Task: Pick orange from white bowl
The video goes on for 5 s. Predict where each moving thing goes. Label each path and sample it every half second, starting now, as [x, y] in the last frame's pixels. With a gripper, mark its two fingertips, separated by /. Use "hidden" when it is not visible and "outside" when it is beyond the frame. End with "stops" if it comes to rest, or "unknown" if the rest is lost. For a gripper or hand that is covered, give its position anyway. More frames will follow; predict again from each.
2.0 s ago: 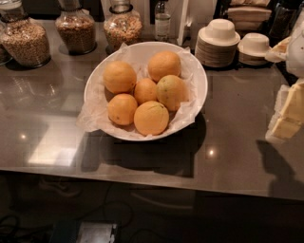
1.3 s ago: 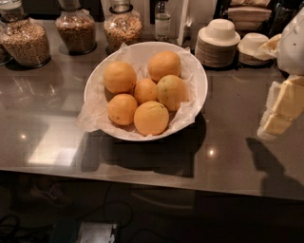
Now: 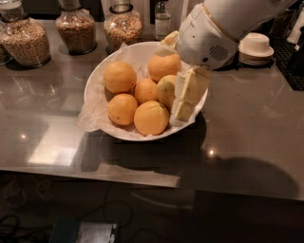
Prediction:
robot gripper: [175, 123]/[157, 52] [166, 116]/[166, 47] [166, 112]/[171, 44] [167, 115]/[177, 50] [168, 129]/[183, 67] [166, 131]/[182, 78] [163, 109]/[173, 77] [160, 112]/[175, 77] [160, 106]/[177, 71] [163, 97]/[184, 68] [164, 93]/[182, 69]

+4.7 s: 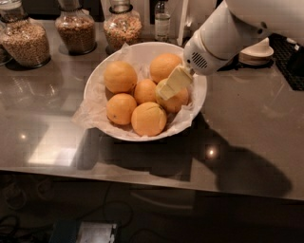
greenish orange: [172, 96] [173, 92] [173, 90] [174, 90] [174, 91] [173, 91] [174, 91] [174, 90] stops
robot gripper: [162, 96]/[183, 69] [165, 91]/[181, 69] [162, 96]/[180, 71] [156, 105]/[178, 75] [149, 115]/[177, 78] [148, 116]/[176, 78] [150, 113]/[178, 77] [152, 111]/[179, 75] [152, 107]/[178, 74] [153, 103]/[176, 73] [156, 99]/[175, 72]

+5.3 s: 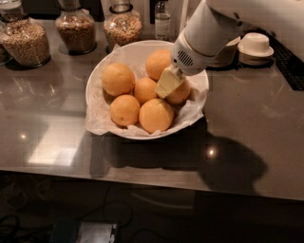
robot gripper: [159, 95]/[174, 71] [167, 98]/[183, 72] [196, 77]/[200, 69] [192, 54]/[195, 50] [189, 46]/[192, 42] [190, 64]/[202, 37] [190, 86]/[207, 37] [188, 89]/[201, 49] [186, 92]/[196, 61] [182, 99]/[191, 66] [178, 102]/[187, 68]

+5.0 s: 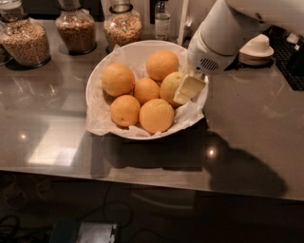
robot gripper: [178, 102]/[187, 68] [177, 99]/[185, 68] [174, 101]/[181, 69] [173, 104]/[179, 69] [172, 106]/[179, 69] [172, 108]/[179, 69] [172, 107]/[179, 69] [172, 104]/[178, 69] [171, 102]/[177, 69] [170, 102]/[176, 69] [167, 102]/[174, 70]

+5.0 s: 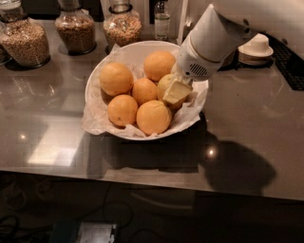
robot gripper: [167, 102]/[174, 70] [165, 88]/[169, 73] [161, 75]/[164, 69] [159, 66]/[161, 61] [161, 62]/[164, 54] [165, 68]/[170, 49] [169, 89]/[178, 47] [173, 94]/[182, 54] [178, 99]/[186, 62] [177, 100]/[185, 64] [175, 104]/[184, 67]

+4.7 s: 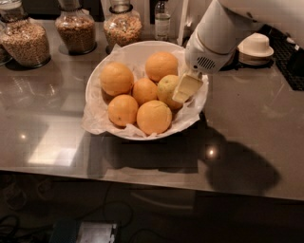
greenish orange: [172, 93] [172, 93] [172, 93] [172, 93] [171, 94] [171, 94] [171, 94] [170, 94] [169, 92] [167, 85] [174, 89]
robot gripper: [177, 101]/[185, 65] [175, 105]/[183, 69] [172, 110]/[181, 73] [172, 110]/[180, 73] [170, 110]/[179, 73] [169, 110]/[178, 74] [169, 108]/[178, 74] [167, 108]/[177, 75] [166, 106]/[177, 73] [163, 97]/[174, 64] [165, 65]/[168, 56]

